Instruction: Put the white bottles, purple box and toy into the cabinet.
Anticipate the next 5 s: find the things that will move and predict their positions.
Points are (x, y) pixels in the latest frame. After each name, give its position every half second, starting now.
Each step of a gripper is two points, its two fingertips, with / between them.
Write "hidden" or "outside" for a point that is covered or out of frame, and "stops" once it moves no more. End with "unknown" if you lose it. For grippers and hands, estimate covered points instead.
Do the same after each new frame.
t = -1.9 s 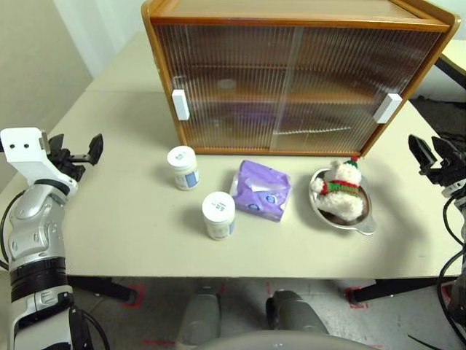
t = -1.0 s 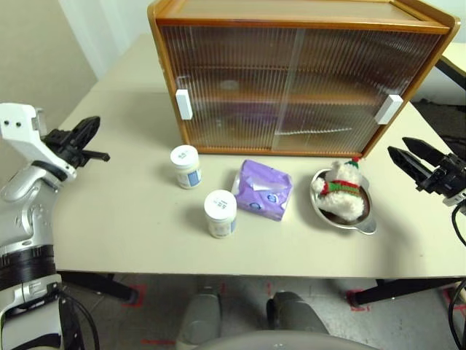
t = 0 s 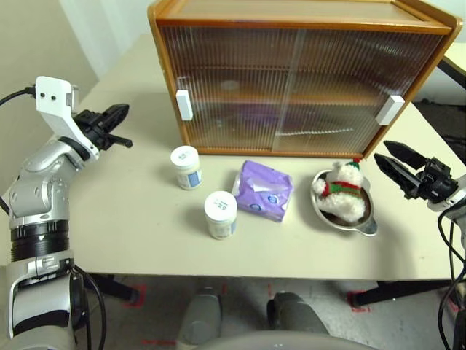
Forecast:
ribbed glass sliding door: (229, 86) (229, 86) (229, 86) (223, 84) (219, 83) (219, 83) (235, 83) (270, 82) (305, 81) (306, 81) (309, 81)
left gripper: (125, 104)/(129, 106) (143, 110)/(147, 112) (163, 117)/(167, 120) (168, 119)/(172, 122) (162, 115)/(166, 117) (162, 106)/(165, 109) (181, 105)/(184, 108) (220, 105)/(223, 109) (259, 106)/(262, 110) (248, 102)/(251, 105) (246, 95)/(249, 97)
right gripper: (374, 154)/(384, 141) (358, 163)/(362, 146) (356, 149)/(363, 133) (357, 142)/(364, 126) (365, 134)/(374, 119) (369, 136)/(377, 121) (366, 146)/(373, 130) (363, 155)/(368, 137) (360, 164)/(362, 144) (358, 169)/(360, 146) (349, 172)/(352, 148)

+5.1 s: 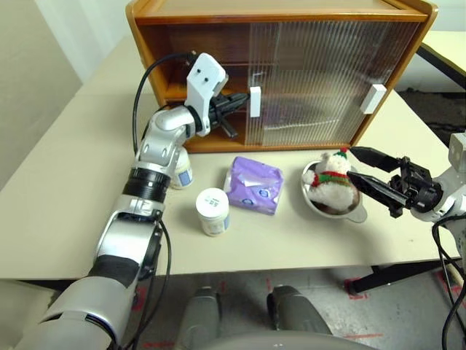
ribbed glass sliding door: (309, 81) (318, 81) (320, 81) stops
white bottle: (177, 167) (174, 168) (175, 166) (180, 164) (178, 166) (181, 164) (179, 164) (181, 158) (184, 160) (188, 154) (197, 138)
left gripper: (247, 93)/(250, 96) (250, 81)/(254, 83) (133, 42)/(163, 60) (121, 131)/(151, 143) (126, 154)/(153, 168) (146, 162)/(169, 178) (160, 167)/(180, 183) (175, 165)/(192, 183) (184, 163)/(203, 178) (190, 156)/(208, 166) (197, 141)/(215, 149)
right gripper: (347, 173)/(349, 149) (334, 171)/(336, 149) (323, 165)/(325, 142) (323, 163)/(325, 141) (325, 161)/(327, 141) (326, 158)/(328, 138) (332, 152)/(336, 132) (339, 146)/(342, 128) (337, 154)/(341, 137) (332, 162)/(335, 142) (323, 172)/(325, 148)

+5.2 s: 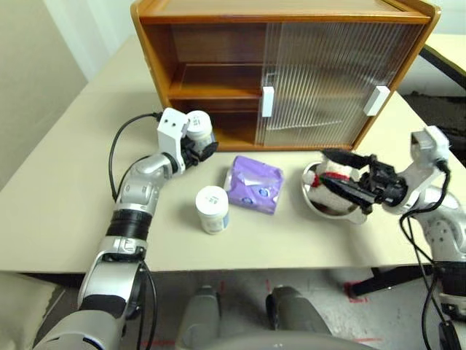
ribbed glass sliding door: (323, 82) (320, 81) (316, 80) (309, 79) (305, 79) (304, 79) (303, 79) (304, 79) stops
white bottle: (200, 132) (209, 126) (216, 122) stops
white bottle: (212, 210) (211, 210) (209, 211) (205, 213) (202, 213) (202, 213) (202, 213) (202, 212) (203, 211) (204, 209) (205, 207)
purple tissue pack: (253, 184) (252, 184) (250, 184) (245, 184) (242, 184) (242, 184) (242, 184) (242, 184) stops
left gripper: (200, 135)/(218, 143) (207, 129)/(224, 136) (213, 126)/(230, 132) (213, 127)/(230, 133) (210, 127)/(226, 133) (205, 126)/(226, 132) (200, 128)/(226, 135) (194, 136)/(221, 144) (189, 138)/(201, 141) (189, 130)/(194, 131) (191, 129)/(195, 130)
right gripper: (319, 176)/(321, 150) (307, 176)/(315, 149) (300, 169)/(314, 145) (289, 161)/(308, 141) (292, 157)/(310, 138) (291, 158)/(309, 139) (288, 157)/(306, 138) (282, 153)/(298, 134) (277, 152)/(292, 133) (281, 151)/(296, 132) (286, 149)/(303, 131)

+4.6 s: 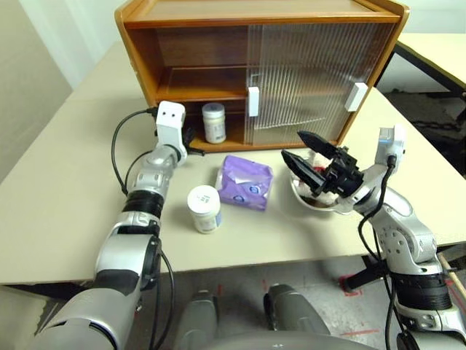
ribbed glass sliding door: (307, 81) (307, 81) (307, 81) (303, 80) (303, 80) (296, 79) (288, 79) (295, 80) (315, 82) (325, 82) (327, 82)
white bottle: (214, 122) (214, 122) (214, 122) (212, 122) (212, 122) (222, 121) (229, 120) (237, 119) (253, 119) (260, 119) (262, 119)
white bottle: (205, 209) (206, 207) (206, 206) (203, 209) (202, 211) (198, 213) (193, 215) (198, 213) (209, 208) (214, 208) (215, 207)
purple tissue pack: (244, 182) (244, 181) (245, 181) (242, 182) (241, 183) (237, 184) (232, 185) (237, 184) (249, 183) (255, 184) (256, 184)
left gripper: (189, 128)/(194, 130) (191, 129)/(195, 130) (191, 129)/(195, 131) (194, 130)/(198, 132) (196, 127)/(201, 128) (205, 120)/(209, 121) (201, 125)/(206, 128) (181, 143)/(193, 152) (165, 167)/(183, 188) (187, 191)/(198, 222) (208, 199)/(217, 233)
right gripper: (282, 150)/(297, 132) (288, 149)/(304, 130) (290, 149)/(306, 130) (289, 147)/(305, 128) (287, 146)/(303, 127) (288, 147)/(305, 129) (289, 147)/(305, 128) (288, 149)/(300, 129) (287, 162)/(291, 138) (283, 177)/(287, 151) (276, 180)/(281, 155)

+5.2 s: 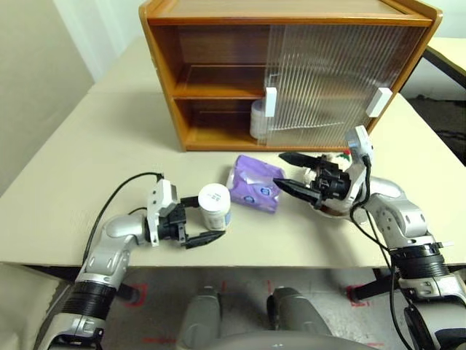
ribbed glass sliding door: (326, 82) (324, 84) (327, 84) (324, 82) (315, 77) (317, 74) (321, 71) (328, 66) (327, 60) (322, 57) (328, 55)
white bottle: (261, 119) (260, 120) (263, 120) (260, 118) (252, 115) (252, 114) (255, 111) (258, 105) (256, 98) (252, 94) (255, 91)
white bottle: (215, 207) (211, 204) (195, 162) (202, 136) (200, 138) (202, 126) (209, 115) (219, 105) (217, 98) (218, 96) (225, 93)
purple tissue pack: (256, 184) (254, 185) (256, 184) (253, 184) (247, 182) (247, 182) (249, 180) (253, 176) (251, 172) stops
left gripper: (216, 199)/(226, 232) (211, 199)/(223, 222) (191, 160)/(210, 174) (196, 139)/(215, 147) (195, 141)/(213, 149) (197, 130)/(215, 137) (204, 119)/(221, 125) (213, 110)/(231, 116) (209, 107)/(233, 113) (202, 114)/(230, 120) (187, 145)/(216, 153)
right gripper: (273, 179)/(278, 155) (274, 183)/(278, 159) (267, 187)/(269, 161) (264, 183)/(272, 157) (267, 177)/(274, 151) (268, 168)/(275, 144) (275, 155)/(283, 133) (286, 137)/(296, 116) (293, 139)/(302, 121) (305, 134)/(314, 120) (300, 135)/(307, 120)

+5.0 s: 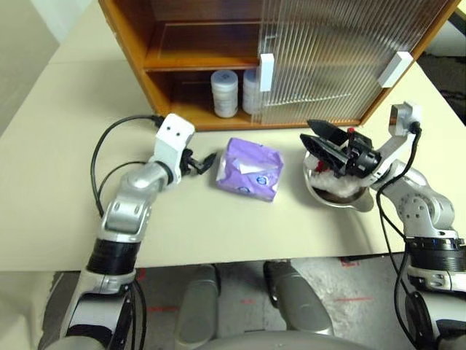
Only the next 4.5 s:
ribbed glass sliding door: (328, 55) (335, 57) (336, 58) (330, 60) (334, 64) (332, 66) (333, 66) (332, 66) stops
white bottle: (255, 91) (260, 92) (263, 94) (260, 97) hidden (264, 102) stops
white bottle: (225, 93) (231, 93) (234, 95) (232, 98) hidden (237, 104) stops
purple tissue pack: (250, 169) (255, 169) (255, 168) (248, 165) (230, 100) (232, 58) (233, 46) (232, 48) (234, 48) (230, 47)
left gripper: (187, 145)/(216, 153) (202, 146)/(221, 149) (232, 169)/(238, 166) (223, 173)/(228, 170) (205, 117)/(210, 112) (208, 76)/(212, 71) (210, 56)/(214, 52) (187, 44)/(209, 35) (198, 65)/(207, 64) (219, 67)/(223, 70)
right gripper: (300, 135)/(307, 120) (308, 140)/(313, 121) (319, 157)/(320, 129) (317, 168)/(319, 136) (314, 155)/(318, 125) (315, 150)/(323, 124) (315, 134)/(323, 106) (319, 141)/(326, 115) (310, 133)/(318, 107) (307, 138)/(313, 110)

